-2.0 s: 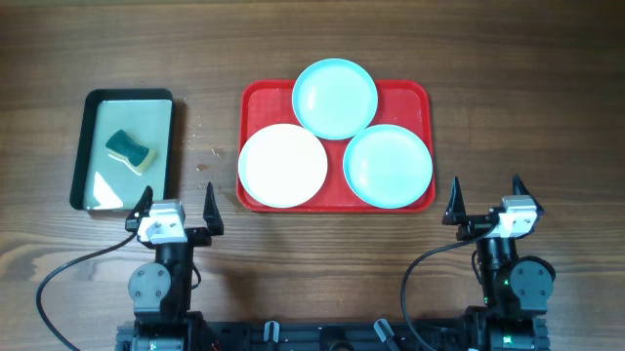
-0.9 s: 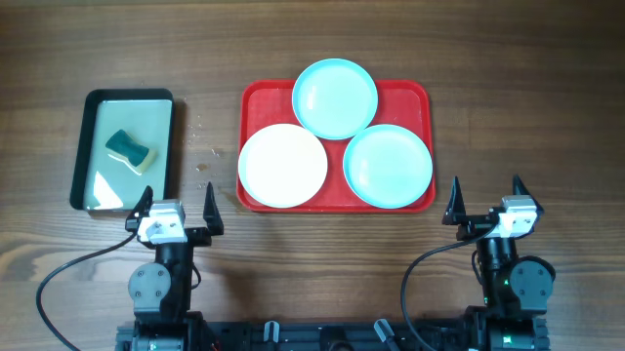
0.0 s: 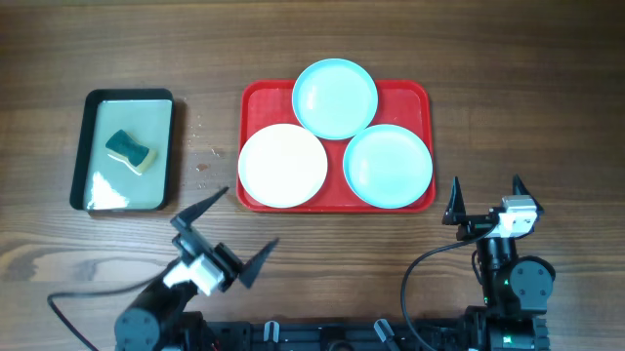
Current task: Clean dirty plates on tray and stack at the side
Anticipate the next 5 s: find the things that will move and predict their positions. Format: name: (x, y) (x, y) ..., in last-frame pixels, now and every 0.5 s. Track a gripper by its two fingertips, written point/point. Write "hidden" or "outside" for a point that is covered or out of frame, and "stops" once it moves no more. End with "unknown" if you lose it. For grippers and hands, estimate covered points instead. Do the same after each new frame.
green and yellow sponge: (130, 151) (130, 151) hidden (130, 151) (130, 151) (130, 152) (131, 154) (131, 155) (132, 156) (128, 153) (116, 139)
robot's left gripper: (229, 191)/(275, 237) (182, 141)/(241, 171) (133, 111)/(192, 104) (78, 141)/(120, 101) (95, 175)/(123, 135) (121, 174)/(144, 140) (126, 166)/(140, 145) (118, 157)/(119, 156) (136, 176)/(153, 145) (121, 175)/(144, 139) (128, 158)/(133, 150)

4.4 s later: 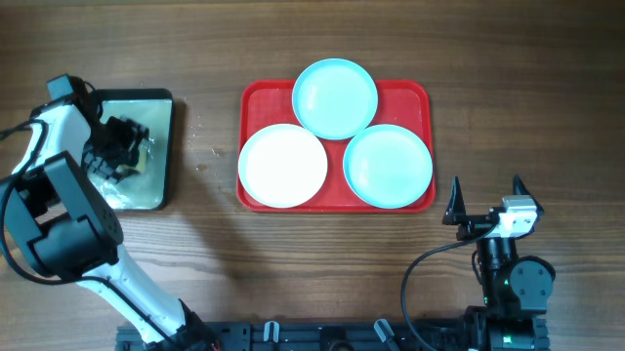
green and yellow sponge: (131, 156) (118, 142) (106, 128) (112, 140) (119, 148) (100, 99) (251, 126) (294, 171) (285, 167) (280, 167) (278, 167)
robot's left gripper: (129, 173)/(148, 141) (124, 163)/(134, 147) (129, 155)/(129, 155) (68, 98)/(68, 98) (75, 95)/(75, 95) (73, 86)/(73, 86) (273, 126)/(273, 126) (293, 161)/(293, 161) (285, 156)/(285, 156) stops
robot's right gripper: (457, 178)/(513, 176) (457, 178)/(513, 176) (457, 178)/(513, 176) (457, 178)/(513, 176) (457, 178)/(513, 176) (457, 178)/(513, 176) (457, 178)/(513, 176) (457, 178)/(513, 176) (456, 173)/(514, 166) (454, 149)/(524, 108) (377, 100)/(402, 87)

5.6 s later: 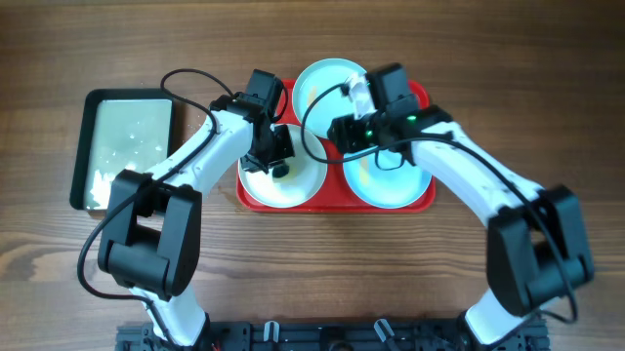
green and yellow sponge: (277, 167) (277, 167) (283, 169) (285, 171) (279, 174) (268, 177) (264, 180) hidden (140, 167) stops
white plate: (282, 166) (282, 166) (282, 166) (284, 166) (284, 166) (283, 167) (284, 164) (292, 153) (283, 119) (283, 106) (347, 105)
robot's left gripper: (282, 159)/(283, 159) (283, 159)/(283, 159) (287, 161)/(288, 161) (290, 168)/(292, 168) (261, 159)/(261, 159) (285, 171)/(286, 171) (245, 169)/(246, 169) (185, 129)/(185, 129) (129, 155)/(129, 154) stops
robot's right gripper: (330, 135)/(352, 128) (319, 151)/(336, 147) (317, 151)/(324, 149) (322, 149)/(323, 149) (322, 151)/(322, 151) (322, 152)/(323, 152) (322, 153)/(322, 153) (329, 124)/(329, 124) (297, 89)/(298, 89) (277, 79)/(277, 78) (337, 88)/(337, 87)

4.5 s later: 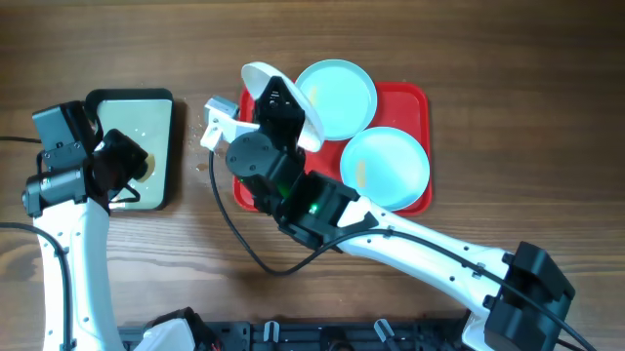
green and yellow sponge: (140, 167) (141, 167) (142, 167) (143, 168) (144, 168) (144, 168) (145, 168) (192, 146) (254, 144) (274, 144) (286, 145)
white plate: (283, 106) (347, 105) (411, 104) (475, 102) (473, 107) stops
pale teal plate: (334, 99) (334, 99) (334, 99) (334, 99) (334, 99) (334, 99) (332, 99) (313, 139) (292, 145) (295, 137) (294, 139)
robot's left gripper: (129, 154)/(130, 154) (132, 157)/(132, 157) (132, 157)/(132, 157) (132, 157)/(132, 157) (134, 156)/(134, 156) (135, 156)/(135, 156) (135, 156)/(135, 156) (186, 141)/(186, 141) (252, 139)/(253, 139) (270, 137)/(270, 137) (285, 130)/(285, 130)
robot's right gripper: (277, 79)/(277, 78) (337, 88)/(337, 87) (524, 67)/(524, 67) (527, 95)/(527, 95) (407, 85)/(441, 88) (364, 78)/(400, 79) (355, 106)/(369, 106) (350, 127)/(350, 127) (325, 124)/(327, 124) (331, 128)/(338, 127) (330, 130)/(331, 130)

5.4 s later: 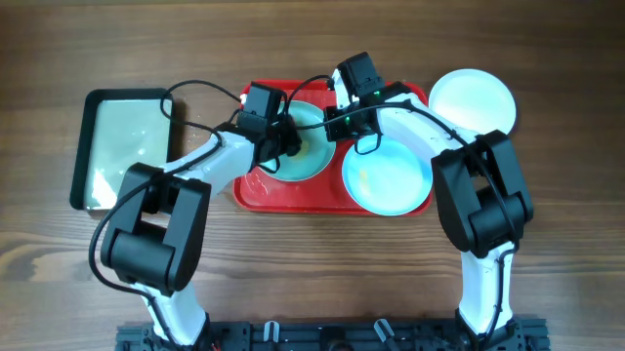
green and yellow sponge: (296, 145) (258, 140) (287, 145) (245, 135) (212, 138) (178, 142) (145, 146) stops
pale teal plate: (293, 140) (290, 141) (292, 140) (295, 141) (297, 124) (299, 107) (301, 90) (379, 98) (457, 106) (474, 106) (475, 106)
robot's left gripper: (293, 136)/(293, 136) (255, 132)/(255, 132) (286, 139)/(286, 139) (238, 124)/(238, 123) (152, 123)/(152, 123) (133, 133)/(133, 133) stops
robot's right gripper: (330, 130)/(331, 130) (329, 132)/(330, 132) (331, 131)/(331, 131) (334, 132)/(334, 132) (322, 75)/(322, 74) (305, 56)/(305, 55) (318, 63)/(318, 62) (503, 71)/(504, 72) (498, 101)/(522, 116) (394, 142)/(423, 137) (408, 158)/(439, 153)

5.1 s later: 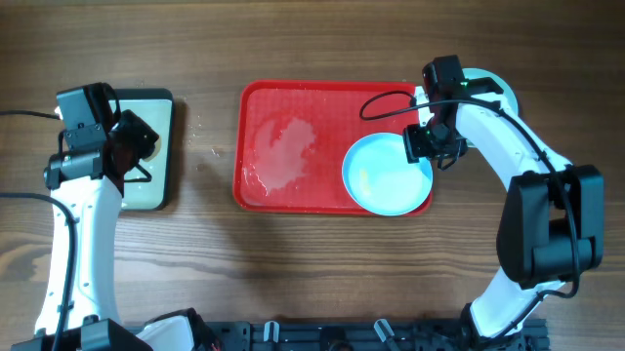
green and yellow sponge: (147, 146) (148, 146) (148, 146) (156, 141) (278, 119) (294, 136) (298, 141) (303, 135) (287, 134) (298, 136) (309, 137)
light blue plate: (387, 174) (387, 174) (380, 172) (349, 168) (313, 142) (313, 141) (313, 140) (312, 140) (313, 139) (317, 137) (322, 134)
robot's left gripper: (136, 134)/(137, 134) (137, 134)/(137, 134) (137, 134)/(137, 134) (148, 130)/(148, 130) (276, 114)/(276, 114) (315, 134)/(315, 134) (278, 126)/(278, 126) (313, 132)/(313, 132) (269, 120)/(269, 120) (201, 89)/(201, 89) (312, 122)/(312, 122)
robot's right gripper: (410, 157)/(436, 153) (414, 160)/(433, 158) (409, 166)/(422, 165) (380, 152)/(385, 152) (353, 133)/(353, 133) (353, 135)/(354, 135) (354, 137)/(354, 137) (355, 137)/(355, 137) (352, 140)/(352, 140) (355, 115)/(355, 115) (362, 118)/(362, 118)

